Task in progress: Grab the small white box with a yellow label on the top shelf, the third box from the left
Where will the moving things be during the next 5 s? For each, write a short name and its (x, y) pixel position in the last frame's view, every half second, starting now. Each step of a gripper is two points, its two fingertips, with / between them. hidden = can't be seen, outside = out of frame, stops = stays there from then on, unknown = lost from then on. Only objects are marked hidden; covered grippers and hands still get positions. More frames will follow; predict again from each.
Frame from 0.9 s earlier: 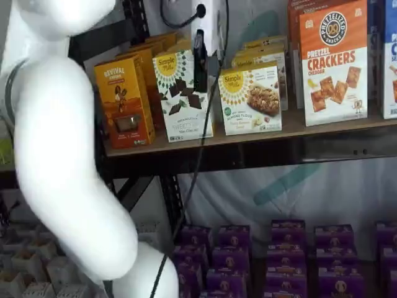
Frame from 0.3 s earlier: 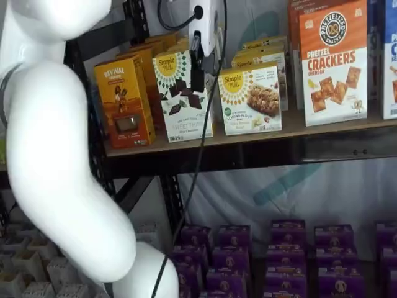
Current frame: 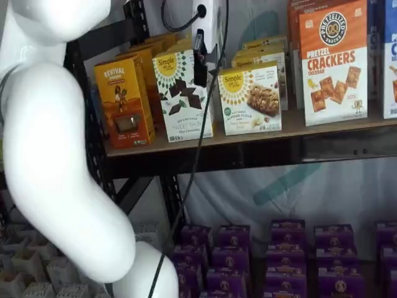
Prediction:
gripper: (200, 84)/(210, 63) (212, 80)/(220, 59) (222, 84)/(229, 64) (227, 88)/(233, 68) (230, 90)/(235, 72) (231, 92)/(236, 76) (232, 93)/(237, 79) (233, 95)/(238, 80) (234, 93)/(238, 81) (234, 91)/(237, 82) (233, 90)/(235, 83)

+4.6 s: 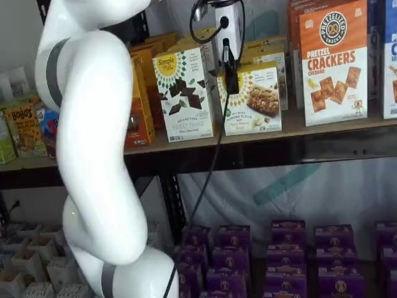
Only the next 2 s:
white and yellow snack bar box: (250, 99) (249, 99) (249, 100) (245, 102) (237, 110)
gripper: (233, 91)/(237, 82) (233, 90)/(235, 83) (233, 88)/(235, 83) (229, 89)/(231, 83) (220, 94)/(223, 90)

